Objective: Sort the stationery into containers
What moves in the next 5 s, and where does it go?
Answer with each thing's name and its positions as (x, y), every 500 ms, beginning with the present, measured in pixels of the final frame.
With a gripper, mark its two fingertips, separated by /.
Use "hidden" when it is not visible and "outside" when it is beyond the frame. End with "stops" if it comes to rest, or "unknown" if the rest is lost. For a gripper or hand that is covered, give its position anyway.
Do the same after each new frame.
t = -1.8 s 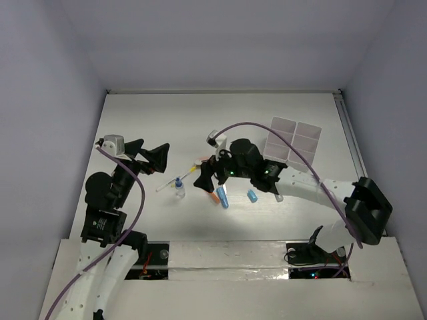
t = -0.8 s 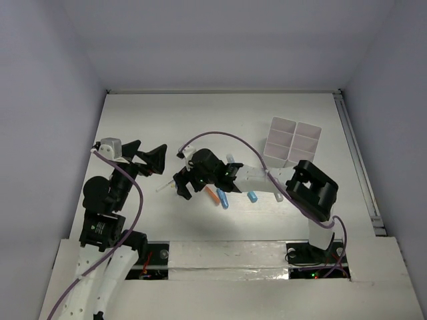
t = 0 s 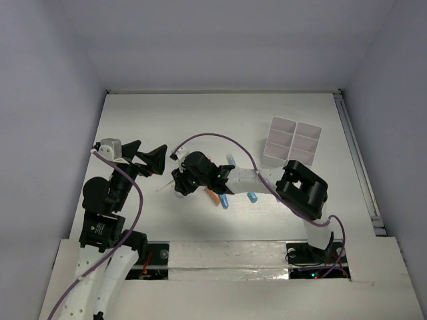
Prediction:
clear spray bottle with blue cap: (179, 188) (205, 141) hidden (285, 122) (283, 125) hidden hidden (278, 126) stops
robot's right gripper: (175, 189)/(180, 184) (194, 141)/(200, 137) (266, 110)/(274, 110) (284, 114)/(292, 115) (282, 119)/(290, 120) (279, 120)/(291, 121) (269, 116)/(278, 116) (215, 154)/(222, 148) (205, 161)/(212, 154) (202, 162)/(208, 154) (198, 166)/(205, 158)

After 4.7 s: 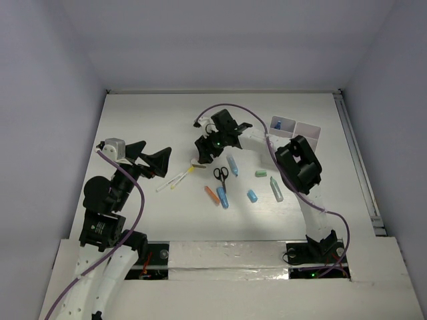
small pink and white stapler: (199, 163) (199, 165) (199, 164) (203, 164) (242, 123) hidden hidden hidden hidden hidden hidden
robot's right gripper: (199, 163)/(206, 155) (198, 167)/(204, 159) (199, 170)/(204, 163) (203, 168)/(207, 163) (239, 128)/(246, 124) (271, 136)/(278, 134) (275, 145)/(282, 143) (276, 142)/(285, 139) (277, 143)/(292, 138) (249, 143)/(254, 141) (213, 178)/(218, 175)

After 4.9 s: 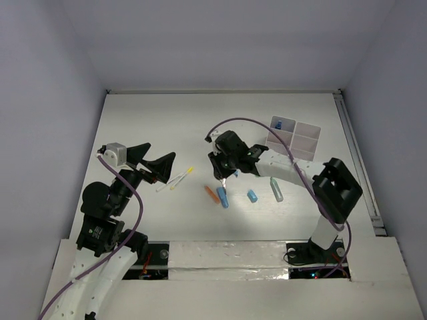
black-handled scissors: (222, 177) (222, 177) (222, 177) (221, 176) (222, 174) (219, 161) hidden hidden (273, 136) (273, 143) (274, 145)
robot's right gripper: (216, 173)/(219, 171) (211, 179)/(217, 175) (211, 177)/(217, 173) (212, 173)/(215, 171) (214, 171)/(214, 171) (208, 156)/(208, 156) (257, 122)/(257, 122) (277, 123)/(277, 123) (275, 124)/(275, 124) (275, 132)/(275, 132) (271, 129)/(281, 130)

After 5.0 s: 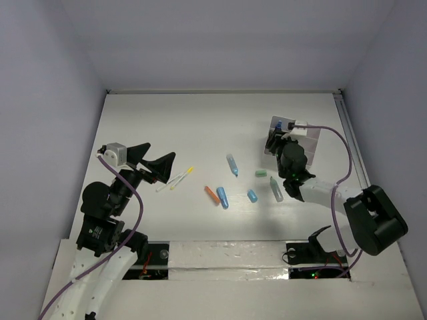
white marker with yellow cap: (181, 178) (181, 178) (181, 178) (181, 178) (184, 175) (193, 176) (195, 177) (195, 177) (195, 176) (201, 175) (238, 140)
robot's right gripper: (271, 130)/(281, 131) (212, 141)/(223, 138) (178, 179)/(191, 174) (180, 175)/(190, 171) (184, 172)/(190, 168) (193, 176)/(202, 171) (194, 172)/(202, 168) (190, 169)/(195, 166) (188, 167)/(191, 165) (189, 165)/(190, 164) (213, 118)/(215, 118)

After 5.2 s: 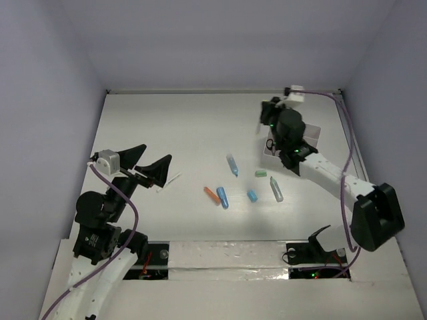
white marker with yellow cap: (261, 118) (312, 116) (311, 117) hidden hidden (311, 138) (311, 137) (311, 137) (311, 137) (311, 137) hidden
robot's left gripper: (146, 144)/(170, 154) (147, 144)/(171, 154) (147, 144)/(172, 154) (147, 144)/(172, 154) (144, 144)/(169, 152) (136, 142)/(162, 148) stops
robot's right gripper: (264, 101)/(265, 102) (321, 101)/(323, 102) (317, 106)/(319, 106) (312, 107)/(323, 112) (250, 102)/(263, 99) (175, 170)/(183, 155) (162, 193)/(165, 175) (162, 190)/(163, 178) (158, 188)/(158, 185) (160, 184)/(160, 184) (184, 136)/(184, 136)

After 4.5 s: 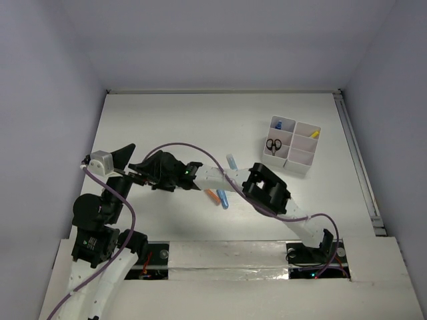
white marker with pale cap: hidden hidden (275, 111) (285, 117) (292, 123) hidden hidden hidden hidden hidden hidden
robot's right gripper: (161, 184)/(161, 184) (187, 131)/(187, 131) (292, 97)/(292, 97) (319, 101)/(319, 101) (289, 103)/(289, 103) (274, 125)/(281, 125) (277, 126)/(284, 126) (277, 125)/(284, 125) (278, 126)/(284, 126) (280, 127)/(285, 127) (283, 127)/(284, 127)

